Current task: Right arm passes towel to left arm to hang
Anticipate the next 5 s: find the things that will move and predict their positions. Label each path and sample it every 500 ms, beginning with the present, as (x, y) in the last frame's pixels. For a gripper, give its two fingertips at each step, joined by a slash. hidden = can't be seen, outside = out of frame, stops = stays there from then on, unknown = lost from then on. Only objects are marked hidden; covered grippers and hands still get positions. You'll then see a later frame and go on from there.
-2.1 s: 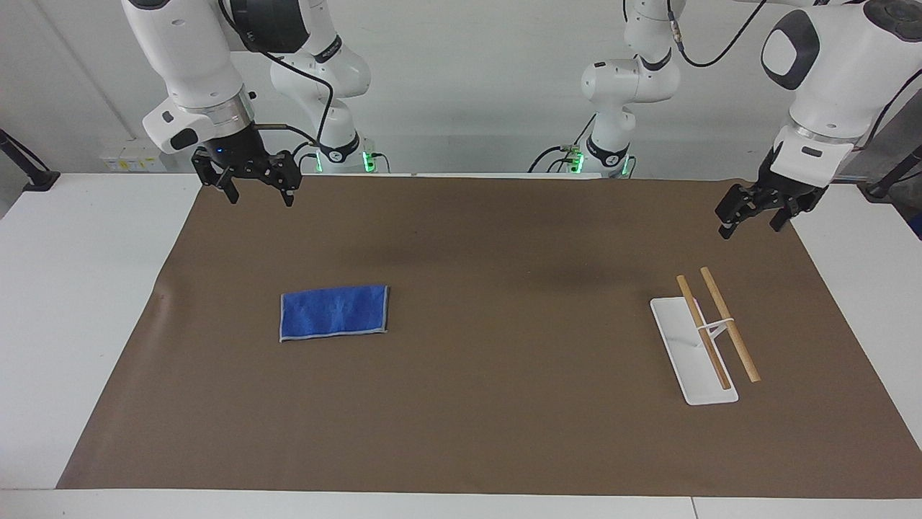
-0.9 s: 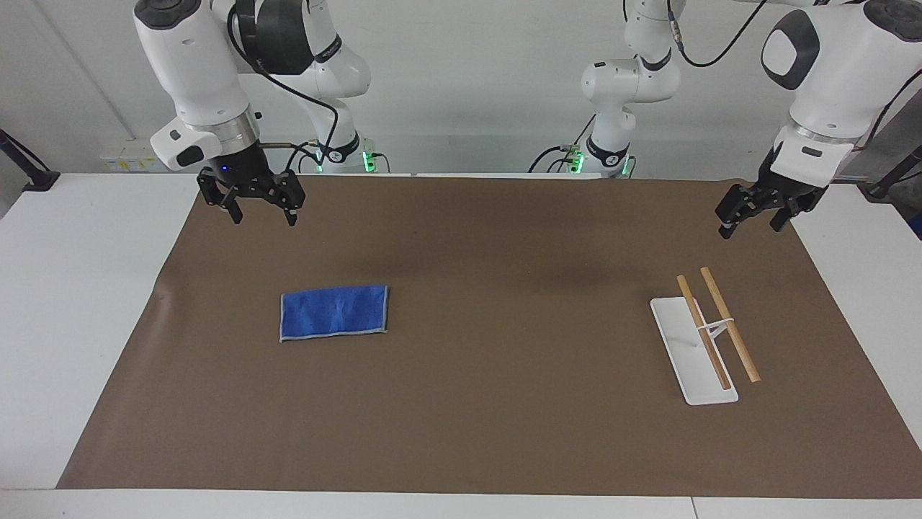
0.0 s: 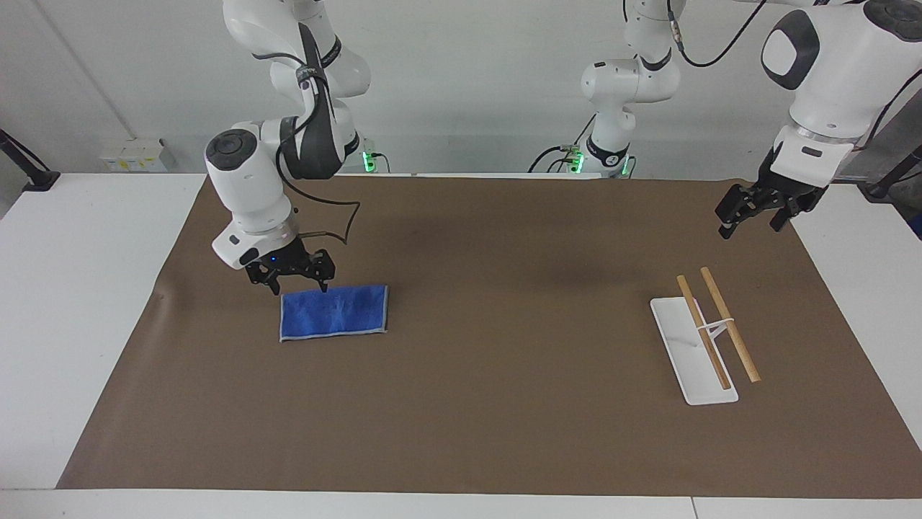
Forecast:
blue towel: (334, 313) (334, 313) (334, 313) (334, 313) (335, 313) (342, 313) (376, 311) (435, 298) (478, 275) (514, 257) (530, 254)
robot's left gripper: (727, 234)/(774, 227) (727, 234)/(774, 227) (727, 234)/(774, 227) (727, 234)/(774, 227) (727, 234)/(774, 227) (727, 234)/(774, 227) (727, 234)/(774, 227) (727, 234)/(774, 227) (705, 234)/(753, 228) (643, 237)/(675, 228) (592, 239)/(608, 225)
robot's right gripper: (279, 291)/(323, 289) (304, 305)/(346, 301) (310, 307)/(350, 303) (319, 310)/(358, 305) (325, 312)/(353, 309) (343, 311)/(345, 311) (375, 300)/(376, 300) (428, 285)/(430, 284) (472, 264)/(473, 264) (509, 248)/(510, 248) (524, 244)/(526, 244)

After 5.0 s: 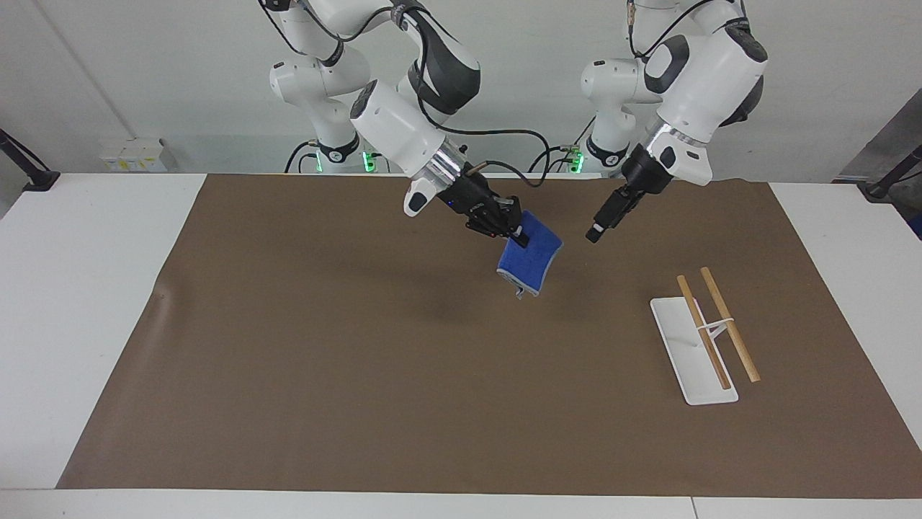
blue towel: (530, 254) (530, 254) (530, 254) (530, 254) (532, 254) (533, 254) (564, 274) (624, 300) (690, 314) (721, 314) (720, 313)
robot's left gripper: (593, 239)/(611, 225) (559, 251)/(566, 235) (548, 251)/(550, 236) (541, 261)/(541, 247) (541, 259)/(541, 259) (540, 261)/(541, 261) (571, 278)/(571, 278) (632, 300)/(632, 300) (710, 314)/(710, 314) (776, 319)/(776, 318) (765, 315)/(765, 315)
robot's right gripper: (524, 245)/(526, 244) (524, 245)/(526, 244) (524, 244)/(526, 244) (524, 244)/(526, 244) (525, 244)/(526, 244) (524, 244)/(526, 244) (496, 246)/(522, 239) (423, 244)/(457, 239) (357, 232)/(400, 232) (328, 235)/(371, 238) (289, 233)/(334, 237)

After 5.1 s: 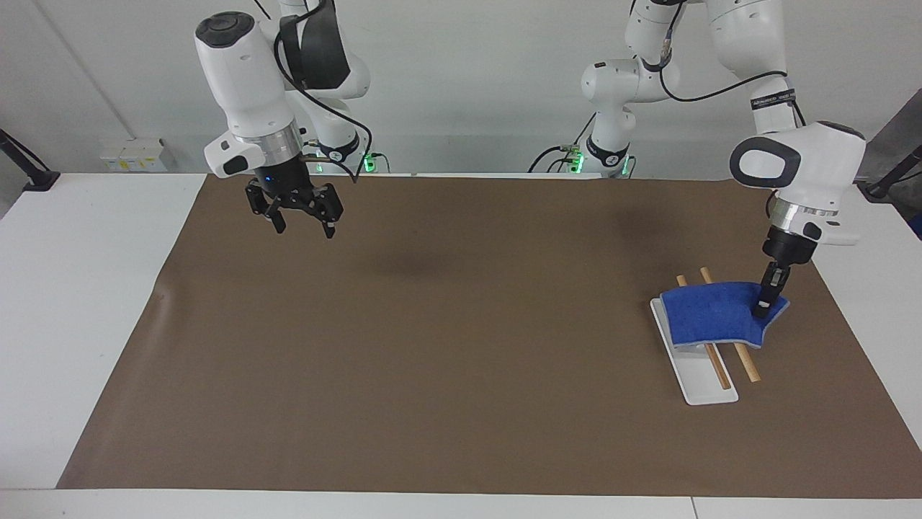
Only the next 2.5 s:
blue towel: (720, 313) (706, 314) stops
robot's left gripper: (760, 315)/(760, 314) (737, 311)/(737, 310) (733, 313)/(739, 303) (761, 296)/(775, 285) (785, 270)/(811, 260) (774, 229)/(812, 223)
robot's right gripper: (284, 230)/(329, 235) (250, 203)/(295, 210) (238, 197)/(286, 204) (242, 194)/(289, 200) stops

